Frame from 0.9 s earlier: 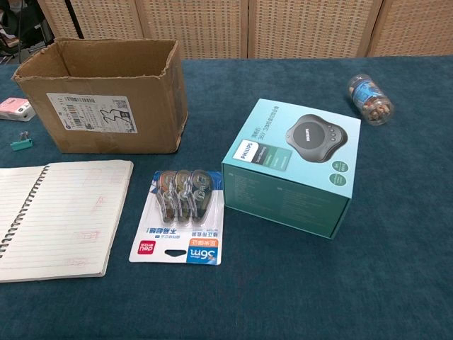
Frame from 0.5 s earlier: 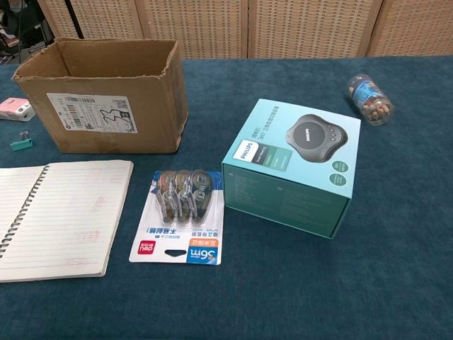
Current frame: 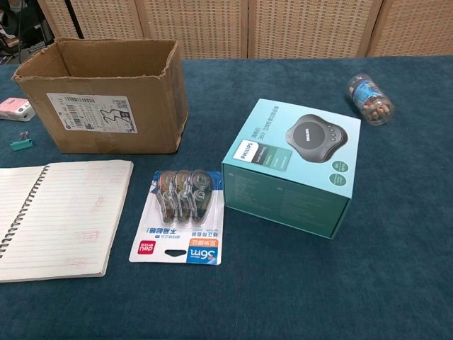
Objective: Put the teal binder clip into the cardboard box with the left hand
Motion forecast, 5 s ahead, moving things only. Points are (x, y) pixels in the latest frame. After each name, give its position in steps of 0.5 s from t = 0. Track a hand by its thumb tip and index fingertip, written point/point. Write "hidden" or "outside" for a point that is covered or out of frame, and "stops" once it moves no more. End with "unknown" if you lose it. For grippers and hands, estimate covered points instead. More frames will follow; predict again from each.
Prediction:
left robot hand: outside outside outside outside outside outside outside outside (2, 149)/(10, 128) (10, 152)/(20, 133) (13, 154)/(21, 138)

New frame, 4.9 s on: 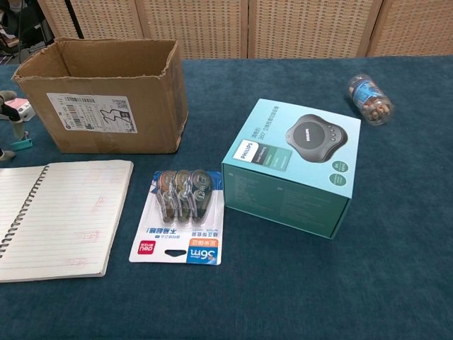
teal binder clip: (22, 142) (23, 143) (23, 139) (17, 127) hidden hidden (23, 40) hidden hidden hidden hidden
left robot hand: (13, 154)/(21, 137) (13, 154)/(20, 140) (12, 148)/(17, 136) (6, 135)/(11, 125) outside outside (11, 52)/(15, 36) (30, 47)/(26, 12) outside outside outside

